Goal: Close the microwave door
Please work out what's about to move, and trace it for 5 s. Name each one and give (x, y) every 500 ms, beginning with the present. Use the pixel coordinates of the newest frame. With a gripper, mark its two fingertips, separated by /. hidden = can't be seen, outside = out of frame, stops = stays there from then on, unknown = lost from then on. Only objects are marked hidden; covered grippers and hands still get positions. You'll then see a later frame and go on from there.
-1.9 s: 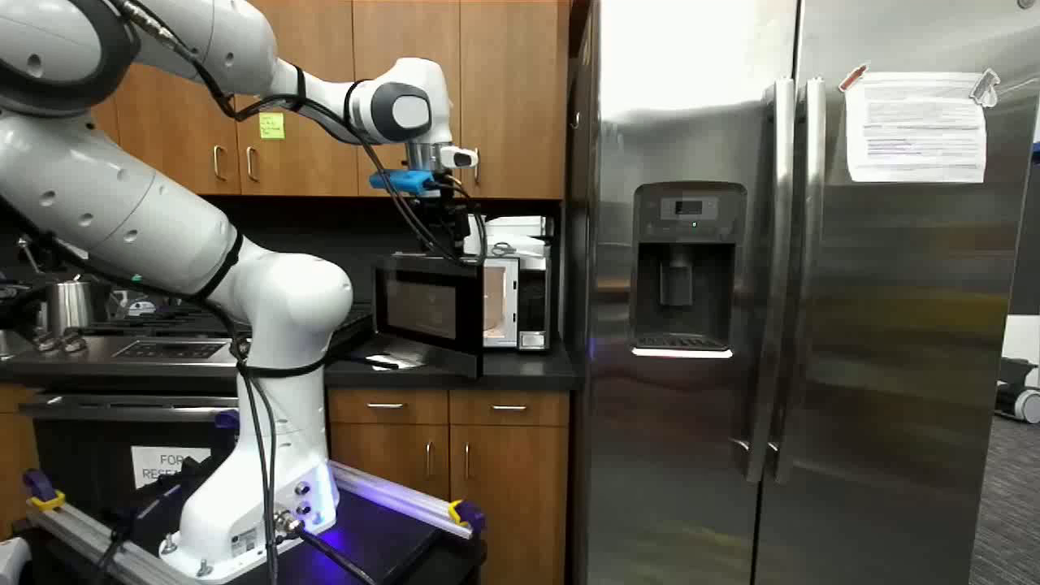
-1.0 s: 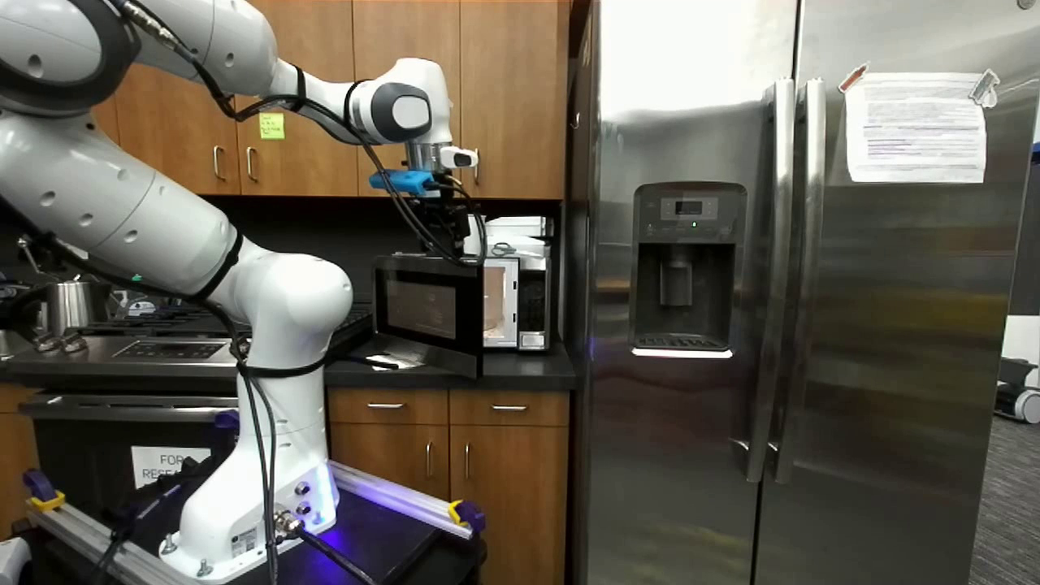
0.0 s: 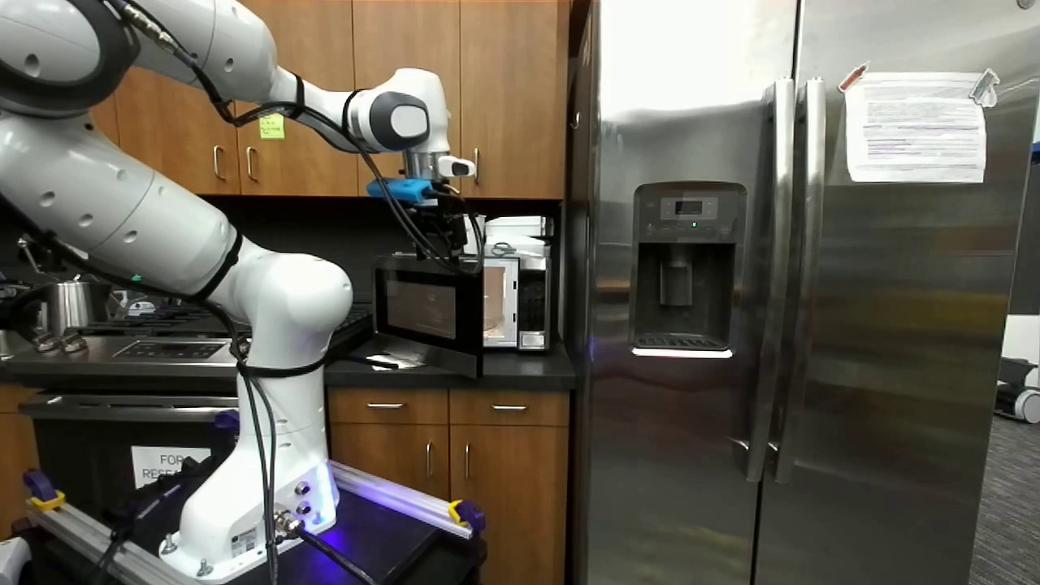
gripper: (454, 266)/(425, 260) (440, 274)/(414, 263) (416, 256)/(401, 238) (396, 277)/(385, 260) (405, 296)/(397, 282) (419, 314)/(416, 308) (435, 307)/(435, 307) (451, 292)/(451, 292) (463, 283)/(463, 283) (453, 280)/(453, 280) (444, 273)/(444, 273)

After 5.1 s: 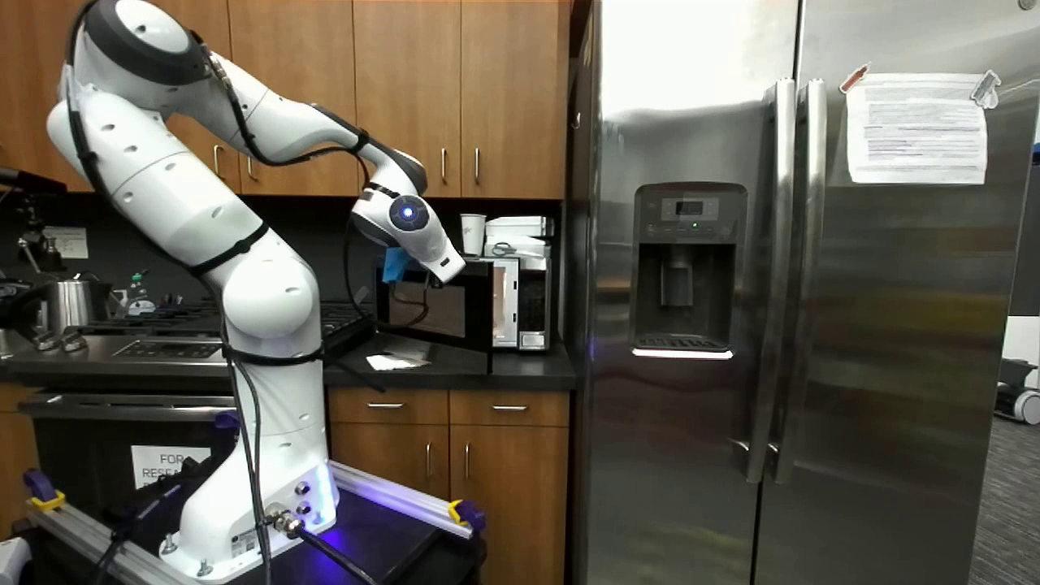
gripper: (446, 275)/(446, 275) (450, 285)/(450, 285) (458, 284)/(458, 284) (470, 276)/(471, 275) (470, 273)/(471, 273) (474, 267)/(474, 267) (478, 266)/(478, 266) (479, 266)/(479, 266) (475, 270)/(475, 269) (455, 302)/(455, 302) (437, 320)/(437, 319)

